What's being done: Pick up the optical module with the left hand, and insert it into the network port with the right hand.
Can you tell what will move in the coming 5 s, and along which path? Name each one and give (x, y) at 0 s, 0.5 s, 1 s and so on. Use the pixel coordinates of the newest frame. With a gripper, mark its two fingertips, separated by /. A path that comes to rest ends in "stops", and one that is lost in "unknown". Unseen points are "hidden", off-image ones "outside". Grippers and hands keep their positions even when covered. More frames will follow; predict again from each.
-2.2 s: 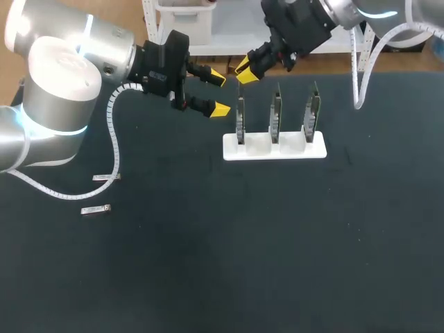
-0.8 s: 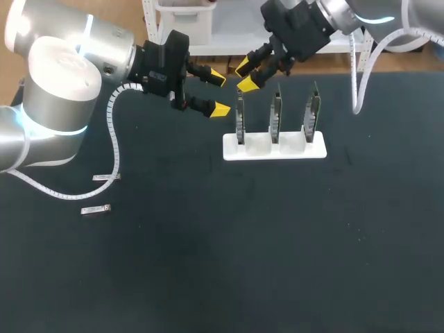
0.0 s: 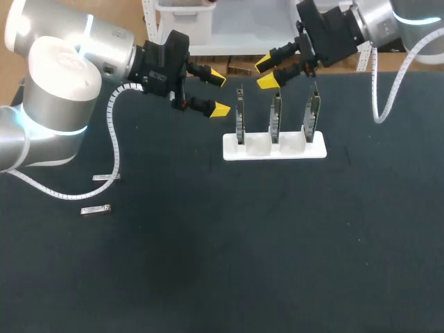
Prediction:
robot's right gripper: (260, 83)/(258, 69) (258, 79)/(258, 79) (256, 79)/(256, 79) (253, 76)/(253, 76) (250, 76)/(250, 76) (244, 80)/(244, 80) (238, 83)/(238, 82) (238, 85)/(238, 85) stops

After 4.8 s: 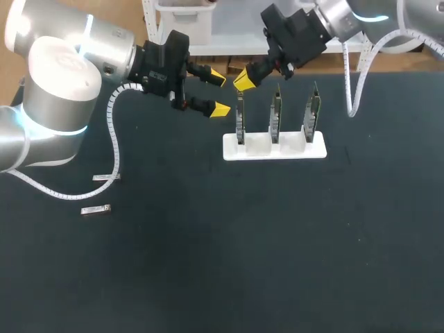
robot's left gripper: (223, 83)/(227, 110) (223, 83)/(227, 110) (223, 83)/(227, 110) (223, 83)/(227, 110) (223, 83)/(227, 110) (223, 83)/(227, 110) (223, 83)/(227, 110) (223, 83)/(227, 110) (223, 83)/(227, 110) (223, 83)/(227, 110) (209, 70)/(213, 103)
robot's right gripper: (237, 86)/(237, 85) (237, 87)/(237, 87) (237, 89)/(237, 89) (236, 85)/(236, 85) (260, 72)/(260, 72) (286, 77)/(286, 77) (302, 81)/(302, 81) (297, 85)/(297, 84) (296, 86)/(294, 81) (300, 95)/(291, 74) (300, 96)/(291, 73)

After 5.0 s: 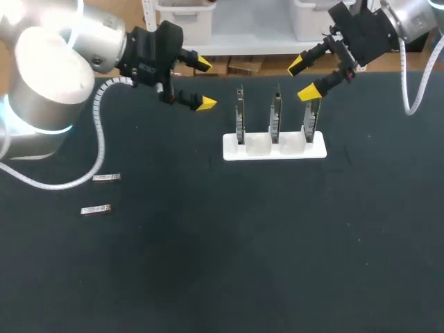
robot's left gripper: (209, 70)/(213, 103) (148, 110)/(146, 147) (133, 115)/(131, 152) (137, 134)/(129, 172) (112, 152)/(108, 188) (113, 160)/(111, 195) (108, 160)/(108, 194) (106, 160)/(107, 194) (104, 160)/(105, 194) (102, 164)/(105, 197) (101, 163)/(104, 196)

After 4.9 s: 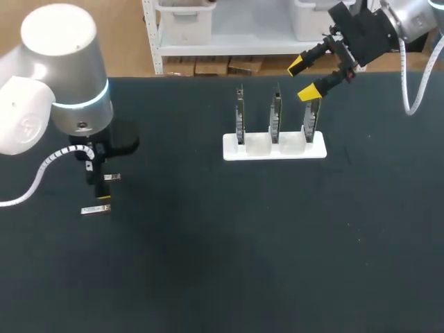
silver optical module: (106, 178) (106, 178) (106, 178) (106, 178) (106, 178) (106, 178) (107, 177) (122, 152) (133, 131) (153, 106) (182, 79)
robot's left gripper: (101, 163)/(105, 195) (93, 164)/(98, 196) (96, 166)/(100, 197) (98, 166)/(102, 197) (98, 166)/(102, 197) (98, 168)/(101, 194) (100, 178)/(100, 183) (114, 158)/(114, 162) (136, 120)/(136, 125) (134, 117)/(134, 121) (194, 69)/(195, 74)

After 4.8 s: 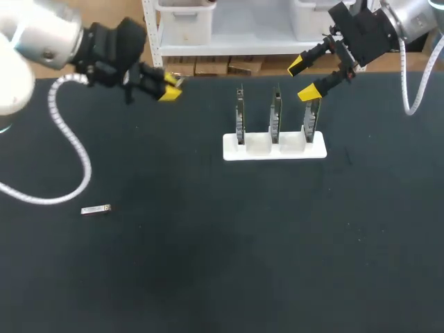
silver optical module: (176, 85) (192, 69) (207, 53) (234, 51) (262, 49) (271, 60) (278, 65) (284, 68) (284, 69) (281, 74) (283, 74)
robot's left gripper: (178, 87)/(178, 91) (200, 67)/(200, 72) (207, 58)/(207, 63) (242, 48)/(243, 53) (260, 58)/(261, 62) (272, 69)/(273, 72) (277, 73)/(278, 76) (283, 76)/(283, 79) (283, 78)/(283, 81) (280, 82)/(280, 85) (282, 82)/(282, 86)

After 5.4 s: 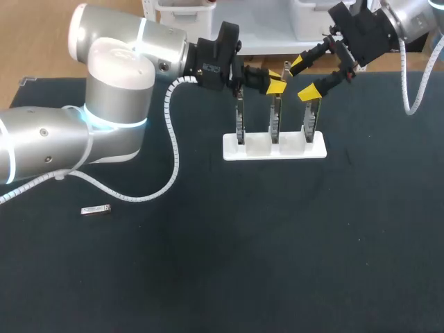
robot's left gripper: (283, 83)/(283, 86) (282, 83)/(283, 86) (282, 83)/(283, 86) (282, 83)/(283, 86) (282, 83)/(283, 86) (282, 83)/(283, 86) (282, 83)/(283, 86) (282, 83)/(283, 86) (282, 82)/(283, 86) (281, 75)/(284, 94) (271, 65)/(274, 93)
robot's right gripper: (300, 96)/(291, 73) (300, 96)/(291, 73) (302, 85)/(295, 61) (299, 84)/(291, 58) (292, 81)/(283, 55) (288, 82)/(280, 57) (287, 82)/(279, 56) (285, 76)/(280, 59) (284, 70)/(283, 66) stops

